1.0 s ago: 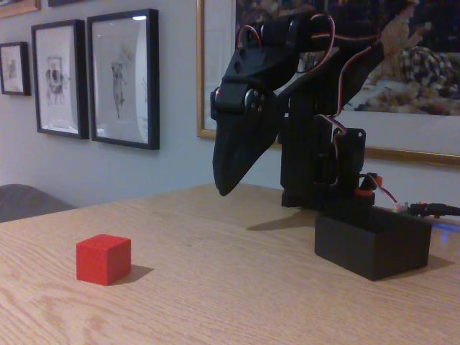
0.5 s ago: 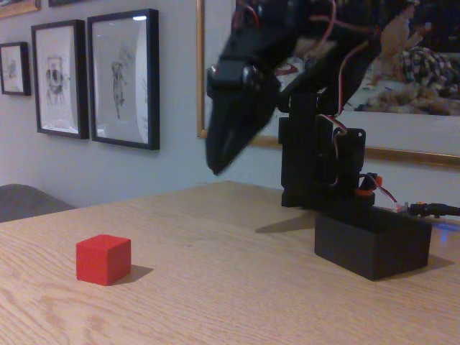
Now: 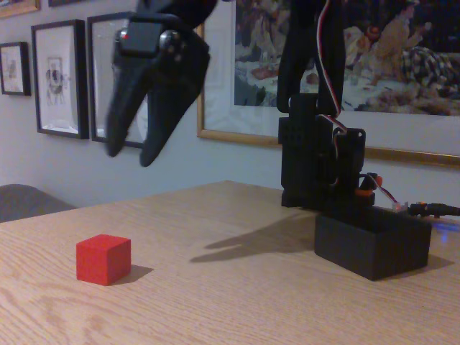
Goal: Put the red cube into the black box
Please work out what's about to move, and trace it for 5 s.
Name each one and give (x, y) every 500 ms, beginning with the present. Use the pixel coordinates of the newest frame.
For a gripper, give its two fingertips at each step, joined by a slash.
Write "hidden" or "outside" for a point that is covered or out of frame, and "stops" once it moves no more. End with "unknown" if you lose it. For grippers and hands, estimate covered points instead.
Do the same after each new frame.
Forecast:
red cube: (103, 259) (103, 259) (103, 259) (107, 258) (125, 199) (292, 133) (360, 163) (375, 211) (377, 247) stops
black robot gripper: (112, 155)/(144, 165) (68, 219)/(132, 218) (69, 255)/(126, 245) (88, 275)/(124, 259) (113, 209)/(138, 199) (293, 139)/(294, 133) (366, 173)/(357, 166) (378, 206)/(367, 196) (340, 202)/(335, 195) (202, 141)/(220, 150) (205, 163)/(214, 170)

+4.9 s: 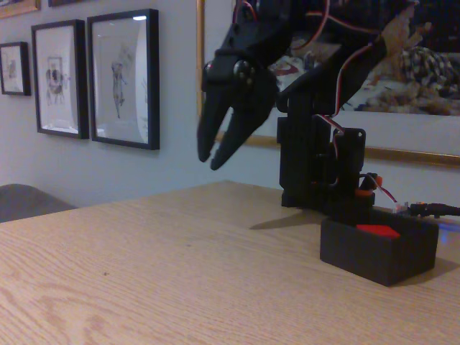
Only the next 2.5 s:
black robot gripper: (203, 160)/(213, 169) (210, 172)/(216, 177) (211, 180)/(216, 185) (210, 183)/(215, 189) stops

